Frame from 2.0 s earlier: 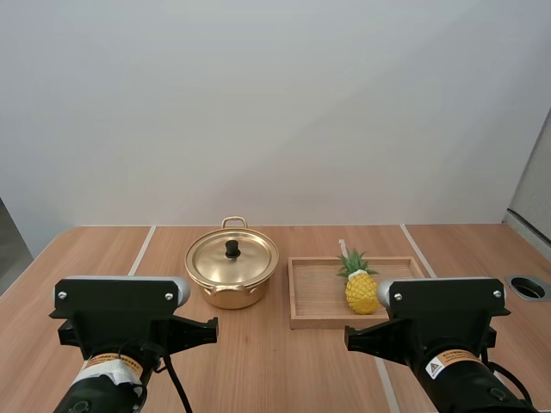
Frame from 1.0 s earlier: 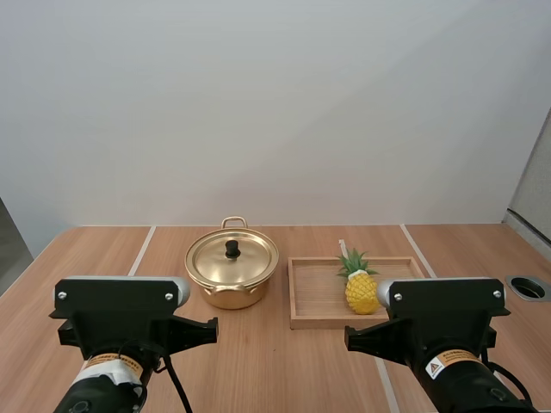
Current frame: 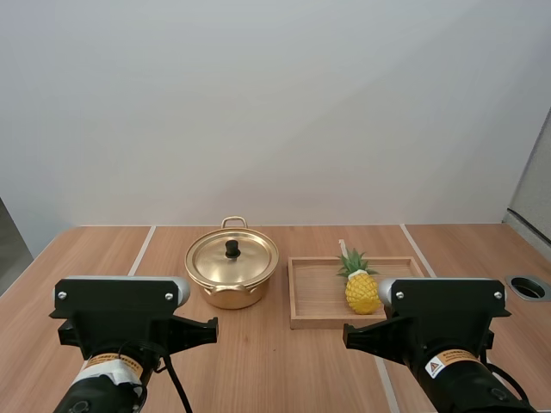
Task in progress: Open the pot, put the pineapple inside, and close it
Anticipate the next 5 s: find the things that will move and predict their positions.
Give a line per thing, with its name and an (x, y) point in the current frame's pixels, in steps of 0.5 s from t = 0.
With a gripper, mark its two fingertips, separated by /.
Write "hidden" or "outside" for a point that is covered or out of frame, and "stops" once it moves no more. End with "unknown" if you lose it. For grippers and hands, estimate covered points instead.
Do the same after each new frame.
robot's left gripper: (162, 293)/(162, 293) (162, 293)/(162, 293) (156, 296)/(174, 295) (139, 299)/(191, 294) (139, 299)/(191, 294) (138, 300)/(191, 294) (131, 277)/(186, 277) (94, 177)/(165, 204) (118, 151)/(183, 165) (147, 165)/(199, 179) (153, 169)/(202, 184)
robot's right gripper: (392, 306)/(392, 306) (392, 306)/(392, 306) (393, 307)/(403, 306) (372, 308)/(424, 305) (372, 308)/(424, 305) (372, 308)/(424, 305) (372, 308)/(423, 305) (404, 299)/(452, 273) (441, 198)/(515, 177) (425, 196)/(489, 197) (380, 232)/(428, 224)

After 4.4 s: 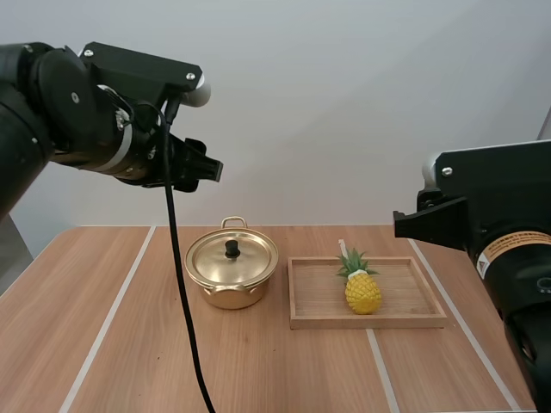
gold pot lid with black knob: (232, 256) (232, 256) (232, 256) (232, 256) (232, 256) (232, 256) (232, 256) (232, 256) (236, 245) (241, 230) hidden
robot's left gripper: (143, 160)/(197, 173) (153, 170)/(202, 183) (159, 187)/(204, 203) (160, 197)/(202, 214) (187, 202)/(220, 225) (222, 221)/(248, 235) (214, 235)/(237, 250) (217, 243)/(238, 258) (220, 243)/(239, 258) (235, 243)/(242, 248) (240, 109)/(249, 117)
robot's right gripper: (430, 187)/(499, 183) (384, 231)/(435, 225) (375, 227)/(421, 219) (372, 227)/(418, 221) (373, 230)/(419, 223) (375, 235)/(421, 227) stops

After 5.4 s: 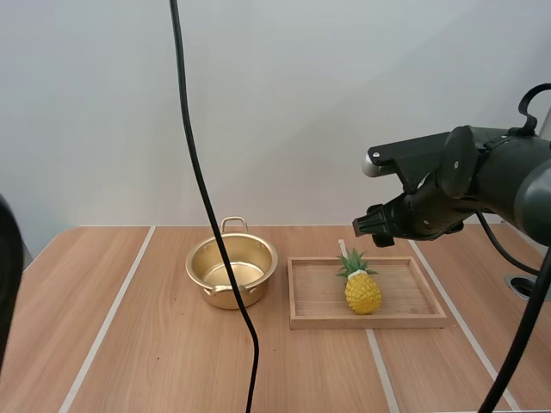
yellow toy pineapple: (361, 285) (361, 285) (361, 285) (361, 285) (361, 285) (361, 285) (362, 274) (363, 167) (422, 5) (337, 36) (255, 128)
robot's right gripper: (376, 235)/(422, 227) (376, 231)/(422, 223) (362, 207)/(405, 200) (344, 259)/(383, 257) (341, 281)/(378, 280) (341, 297)/(378, 295) (343, 290)/(375, 287) (343, 182)/(377, 180) (395, 8)/(450, 0) (306, 50)/(347, 46) (228, 161)/(255, 149)

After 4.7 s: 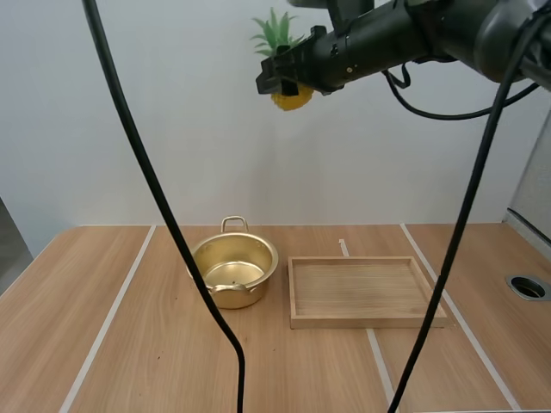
yellow toy pineapple: (287, 67) (234, 169) (239, 224) (242, 256) (239, 262) (237, 264) (237, 267) stops
robot's right gripper: (261, 85)/(295, 82) (222, 191)/(246, 176) (229, 246)/(248, 232) (233, 277)/(251, 263) (232, 280)/(250, 267) (229, 279)/(251, 265) (233, 208)/(256, 189) (315, 49)/(358, 34) outside outside (393, 37)/(393, 37)

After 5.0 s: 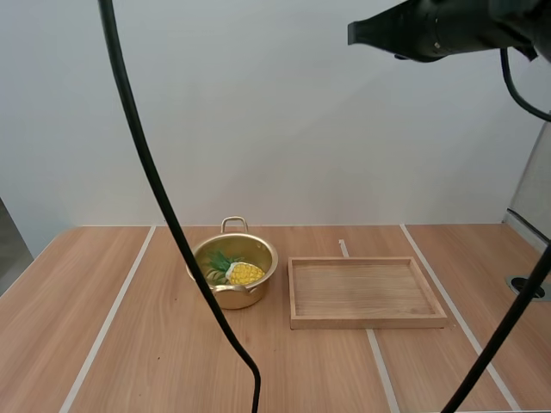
gold pot lid with black knob: hidden hidden (225, 46) (238, 159) (238, 224) (235, 244) (232, 256) stops
robot's left gripper: outside outside (214, 42)/(230, 51) (230, 156)/(243, 161) (233, 218)/(244, 221) (226, 240)/(237, 243) (224, 252)/(235, 256) (212, 205)/(241, 217) outside (60, 46)/(141, 53) (117, 155)/(185, 165)
robot's right gripper: (393, 37)/(393, 37) (409, 23)/(409, 23) (413, 26)/(413, 26) (417, 30)/(417, 30) (418, 34)/(418, 34) (417, 35)/(417, 35) (417, 35)/(417, 35) (415, 43)/(415, 43) (414, 40)/(414, 40) (440, 66)/(440, 66) (421, 221)/(421, 221)

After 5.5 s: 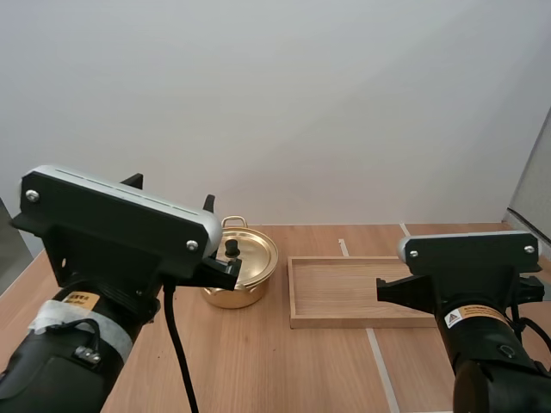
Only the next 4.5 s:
robot's left gripper: (140, 186)/(208, 205) (136, 253)/(194, 262) (131, 254)/(191, 257) (154, 273)/(208, 282) (157, 284)/(209, 286) (143, 289)/(197, 286) (144, 291)/(197, 289) (170, 296)/(171, 296) stops
robot's right gripper: (439, 257)/(439, 257) (430, 280)/(430, 280) (428, 284)/(428, 284) (428, 284)/(428, 284) (428, 284)/(428, 284) (428, 284)/(428, 284) (428, 284)/(428, 284) (428, 284)/(428, 284) (423, 279)/(423, 279) (382, 260)/(382, 260)

